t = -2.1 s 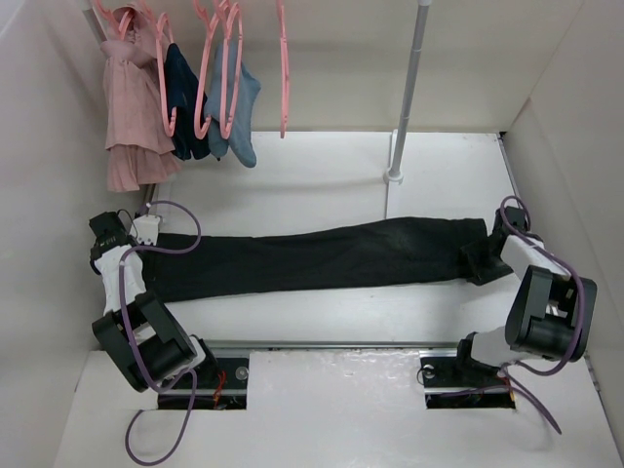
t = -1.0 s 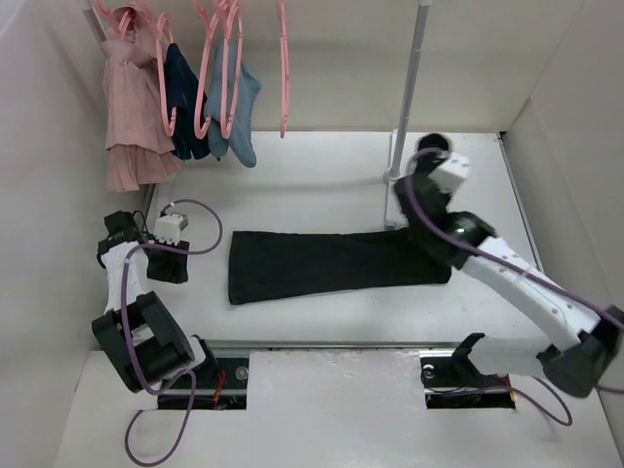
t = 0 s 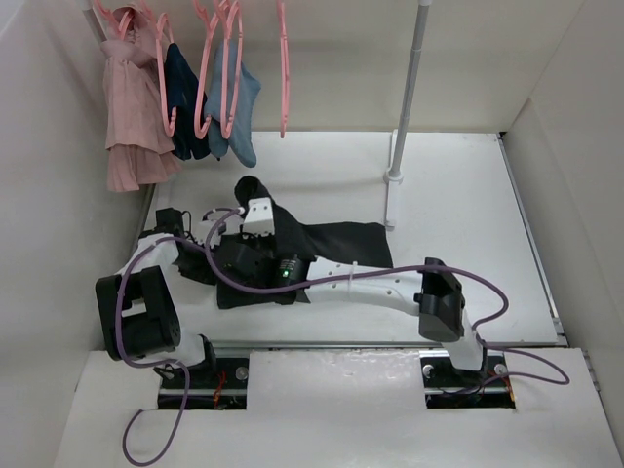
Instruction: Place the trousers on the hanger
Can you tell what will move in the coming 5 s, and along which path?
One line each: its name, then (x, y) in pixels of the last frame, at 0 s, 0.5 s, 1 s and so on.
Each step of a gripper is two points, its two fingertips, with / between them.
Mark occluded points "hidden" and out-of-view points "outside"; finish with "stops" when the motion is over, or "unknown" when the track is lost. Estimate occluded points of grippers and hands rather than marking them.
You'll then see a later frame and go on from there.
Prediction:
black trousers: (300, 255) (286, 259) (276, 266) (274, 267) (273, 268) (284, 267) (290, 267) stops
pink plastic hanger: (283, 60) (283, 60) (283, 60) (283, 60) (283, 60) (283, 60) (283, 60) (283, 60) (283, 60) (277, 61) (264, 65)
robot's left gripper: (208, 279)/(215, 281) (185, 263)/(195, 264) (165, 256)/(180, 257) (172, 250)/(188, 252) (185, 273)/(200, 276) (187, 267)/(201, 271) (186, 251)/(200, 257) (173, 258)/(188, 264) (175, 261)/(190, 268) (175, 265)/(190, 271) (177, 268)/(192, 275)
robot's right gripper: (256, 235)/(259, 235) (223, 262)/(225, 261) (212, 330)/(228, 298) (259, 303)/(281, 276) (337, 237)/(366, 239) (358, 248)/(359, 248) (366, 216)/(400, 221) (333, 55)/(368, 49) (269, 89)/(295, 87) (266, 80)/(272, 80) (267, 96)/(270, 96)

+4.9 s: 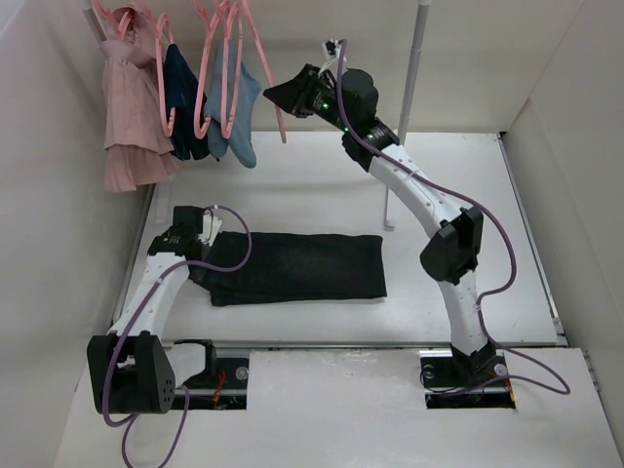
black trousers: (290, 267) (290, 267) (290, 267) (290, 267) (290, 267) (290, 267) (290, 267) (290, 267) (278, 267) (258, 266) (253, 266)
pink plastic hanger: (263, 62) (270, 78) (310, 193) (315, 234) (317, 260) (316, 261) (316, 263) (315, 262) (308, 263) (295, 266) (294, 264)
robot's left gripper: (176, 268)/(191, 275) (192, 256)/(206, 261) (199, 233)/(220, 246) (249, 207)/(269, 220) (262, 225)/(279, 233) (270, 237)/(273, 238) (268, 240)/(271, 242) (267, 239)/(270, 241) (266, 236)/(269, 238) (262, 235)/(265, 237) (265, 226)/(267, 227)
robot's right gripper: (265, 91)/(268, 92) (274, 110)/(278, 109) (311, 225)/(315, 224) (314, 286)/(317, 286) (307, 297)/(311, 296) (307, 298)/(311, 298) (314, 262)/(338, 260) (361, 274)/(384, 279) (329, 260)/(330, 260) (287, 277)/(301, 275) (280, 269)/(301, 259)

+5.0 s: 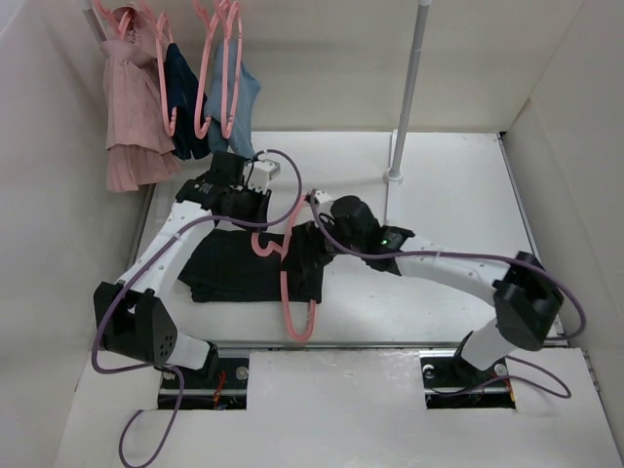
black trousers: (253, 266) (253, 266) (253, 266) (253, 266) (257, 267) (262, 267) (266, 267) (269, 266) (270, 266) (269, 265) (274, 252)
pink plastic hanger: (294, 264) (296, 262) (298, 262) (300, 261) (307, 260) (319, 260) (329, 259) (336, 258) (338, 258) (339, 257) (321, 243)
robot's left gripper: (265, 226)/(267, 227) (272, 222)/(275, 223) (283, 224)/(285, 225) (283, 222)/(285, 223) (289, 225)/(292, 227) (283, 202)/(299, 215) (297, 249)/(312, 256) (315, 248)/(329, 252) (330, 249)/(331, 249) (312, 254)/(313, 255) (314, 211)/(315, 212)
robot's right gripper: (280, 267)/(300, 256) (297, 251)/(297, 251) (286, 259)/(292, 258) (293, 267)/(309, 261) (288, 264)/(290, 265) (309, 258)/(309, 260) (324, 252)/(324, 254) (327, 253)/(327, 255) (330, 251)/(330, 253) (338, 254)/(338, 256) (325, 234)/(325, 235)

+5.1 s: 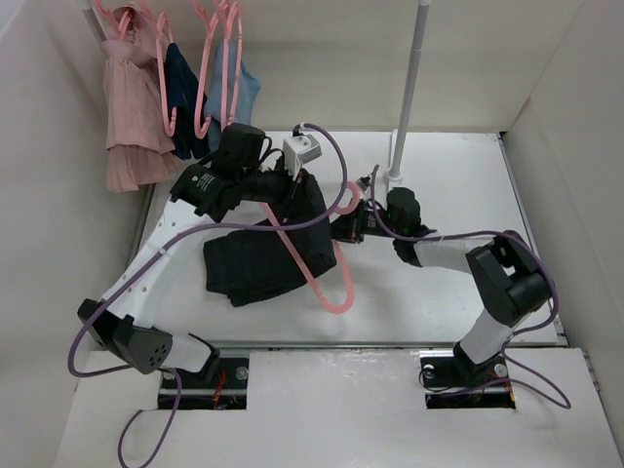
black trousers: (276, 249) (295, 243) (316, 248) (323, 241) (315, 235) (315, 229) (314, 215) (301, 159) (288, 109) (286, 96) (278, 100)
pink plastic hanger: (316, 239) (349, 240) (363, 224) (339, 214) (328, 204) (319, 197) (316, 180) (294, 124) (284, 69) (284, 53) (274, 55)
robot's left gripper: (317, 211)/(318, 212) (285, 221)/(286, 222) (257, 246)/(269, 257) (297, 189)/(314, 225) (323, 220)/(337, 243) (324, 237)/(336, 251) (321, 236)/(323, 237) (313, 169)/(314, 169) (310, 95)/(310, 94) (309, 81)/(309, 79) (300, 86)/(301, 84)
robot's right gripper: (319, 233)/(320, 234) (349, 236)/(350, 236) (359, 219)/(361, 220) (333, 206)/(335, 207) (320, 194)/(322, 195) (310, 194)/(312, 194) (309, 180)/(311, 181) (323, 146)/(345, 156) (353, 158)/(376, 166) (355, 167)/(381, 174) (351, 165)/(378, 173)

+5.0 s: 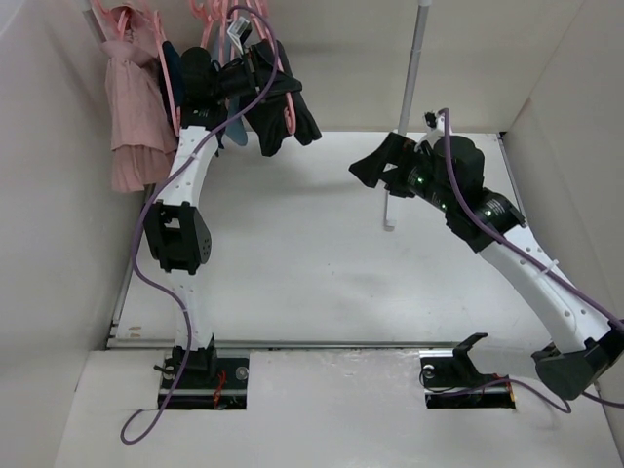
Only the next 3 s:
black trousers: (278, 99) (282, 105) (276, 125) (281, 103) (278, 115) (280, 111) (277, 109)
robot's left gripper: (300, 85)/(300, 83) (299, 108)/(300, 99) (280, 116)/(291, 116) (232, 148)/(267, 157) (164, 219)/(209, 222) (154, 236)/(195, 225) (153, 235)/(193, 222)
robot's right gripper: (351, 165)/(378, 173) (350, 167)/(377, 174) (355, 171)/(381, 176) (355, 182)/(383, 185) (387, 219)/(419, 226) (411, 224)/(442, 234) (408, 225)/(440, 235)

